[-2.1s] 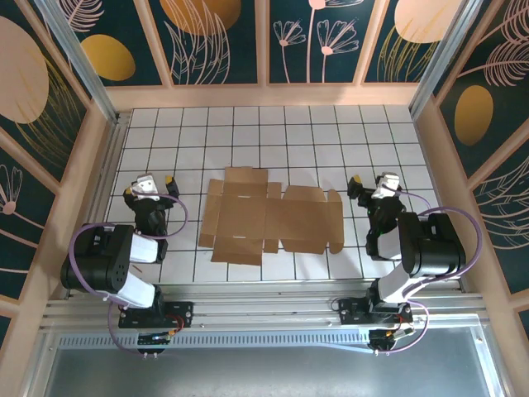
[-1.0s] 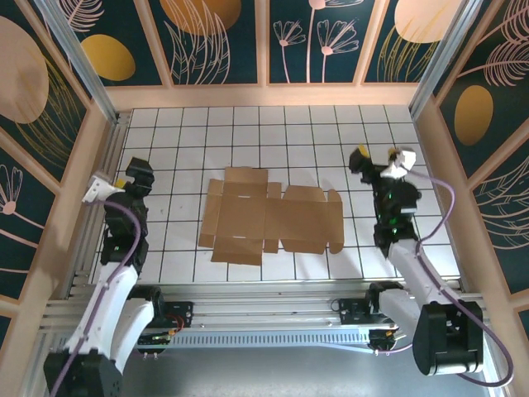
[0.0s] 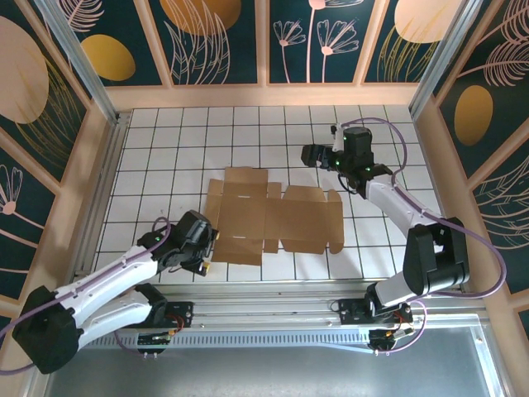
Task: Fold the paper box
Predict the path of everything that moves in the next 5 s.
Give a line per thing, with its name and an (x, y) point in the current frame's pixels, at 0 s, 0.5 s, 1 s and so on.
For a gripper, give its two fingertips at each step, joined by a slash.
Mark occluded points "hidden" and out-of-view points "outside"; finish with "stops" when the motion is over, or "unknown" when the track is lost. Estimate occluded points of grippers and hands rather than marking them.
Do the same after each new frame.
brown cardboard box blank: (269, 217) (271, 215) (286, 195) (288, 189) (282, 184) (282, 188) (280, 188) (269, 189) (259, 198) stops
robot's left gripper: (208, 262)/(215, 238) (227, 265)/(233, 249) (239, 222)/(241, 218) (240, 183)/(242, 183) (236, 164)/(240, 164) (216, 149)/(230, 149) (265, 192)/(275, 188) (256, 192)/(268, 186) (249, 201)/(257, 197) stops
robot's right gripper: (306, 152)/(331, 154) (307, 152)/(333, 154) (310, 152)/(335, 154) (303, 145)/(327, 147) (308, 141)/(327, 145) (309, 142)/(322, 145) (317, 157)/(321, 159) (323, 175)/(323, 175) (310, 189)/(320, 196) (320, 137)/(337, 142) (307, 156)/(325, 160)

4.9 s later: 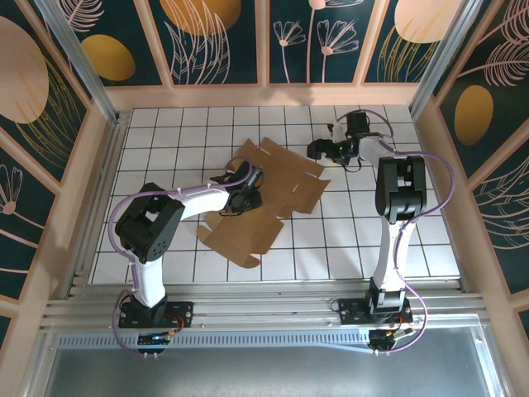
brown cardboard box blank: (259, 199) (259, 198) (259, 195) (264, 180) (261, 180) (258, 179) (255, 180) (252, 181) stops
robot's left gripper: (248, 204)/(256, 201) (249, 202)/(256, 200) (248, 200)/(256, 198) (248, 185)/(259, 182) (238, 208)/(248, 206) (242, 200)/(251, 197) (235, 186)/(246, 180) (248, 156)/(256, 140) (264, 156)/(269, 144) (269, 153)/(269, 151) (270, 153)/(272, 150)
robot's right gripper: (308, 154)/(327, 158) (301, 160)/(317, 162) (308, 166)/(310, 166) (313, 153)/(314, 153) (306, 152)/(306, 152) (297, 161)/(298, 161) (292, 166)/(292, 166) (286, 170)/(286, 169) (284, 171)/(284, 171) (271, 186)/(285, 177) (281, 134)/(300, 133)

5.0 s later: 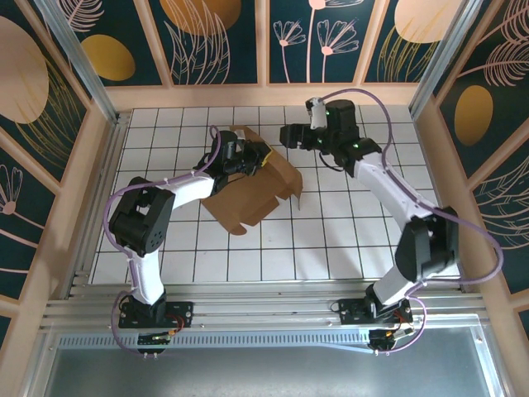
robot's left gripper: (270, 153)/(272, 150) (270, 154)/(271, 151) (267, 157)/(271, 148) (231, 117)/(248, 115) (243, 121)/(257, 126) (246, 133)/(259, 138) (253, 138)/(264, 142) (245, 134)/(261, 140) (244, 136)/(262, 143) (255, 140)/(270, 147) (264, 146)/(274, 150)
robot's right gripper: (281, 133)/(300, 133) (274, 151)/(286, 151) (277, 155)/(285, 155) stops

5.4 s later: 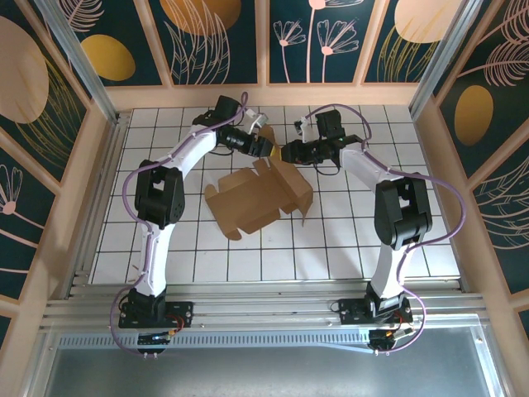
brown cardboard box blank: (260, 187) (260, 186) (260, 186) (260, 186) (259, 186) (255, 184) (265, 186) (278, 187) (278, 187) (278, 186) (282, 185)
robot's left gripper: (267, 151)/(274, 153) (268, 152)/(276, 153) (233, 133)/(249, 138) (240, 166)/(251, 169) (252, 152)/(262, 157) (259, 154)/(267, 158) (246, 154)/(257, 158) (233, 156)/(246, 158) (242, 185)/(254, 188) (237, 183)/(251, 186) (234, 172)/(249, 176)
robot's right gripper: (280, 157)/(285, 157) (280, 156)/(285, 157) (280, 156)/(285, 157) (279, 154)/(285, 155) (278, 152)/(286, 153) (278, 153)/(284, 154) (280, 145)/(295, 146) (291, 155)/(312, 154) (320, 160)/(339, 159) (321, 162)/(325, 161) (318, 140)/(318, 140)

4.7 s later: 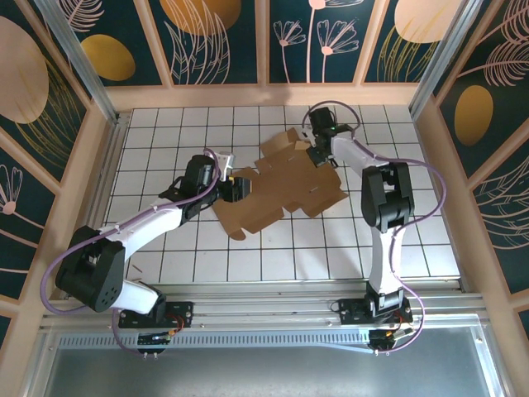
robot's left gripper: (234, 180)/(249, 183) (235, 169)/(251, 174) (237, 178)/(251, 181) (240, 168)/(252, 173) (246, 156)/(257, 165) (250, 142)/(262, 155) (261, 136)/(267, 143) (264, 142)/(265, 142) (264, 142)/(264, 142) (241, 137)/(255, 147) (237, 173)/(249, 174)
robot's right gripper: (322, 155)/(323, 155) (318, 139)/(318, 139) (304, 142)/(304, 142) (294, 127)/(294, 127) (291, 142)/(291, 141) (289, 142)/(289, 142) (288, 143)/(288, 142) (293, 147)/(300, 135) (295, 153)/(297, 149) (297, 146)/(298, 146) (297, 142)/(297, 142)

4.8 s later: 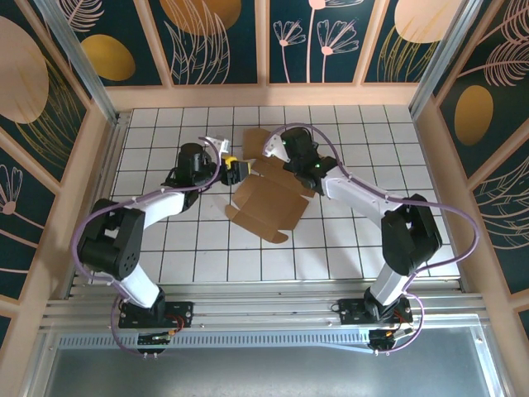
robot's left gripper: (236, 159)/(249, 164) (240, 161)/(253, 161) (244, 169)/(255, 170) (250, 181)/(253, 181) (257, 176)/(260, 176) (260, 179)/(260, 179) (267, 175)/(267, 175) (272, 173)/(272, 174) (264, 173)/(274, 179) (218, 143)/(232, 147) (235, 145)/(246, 151)

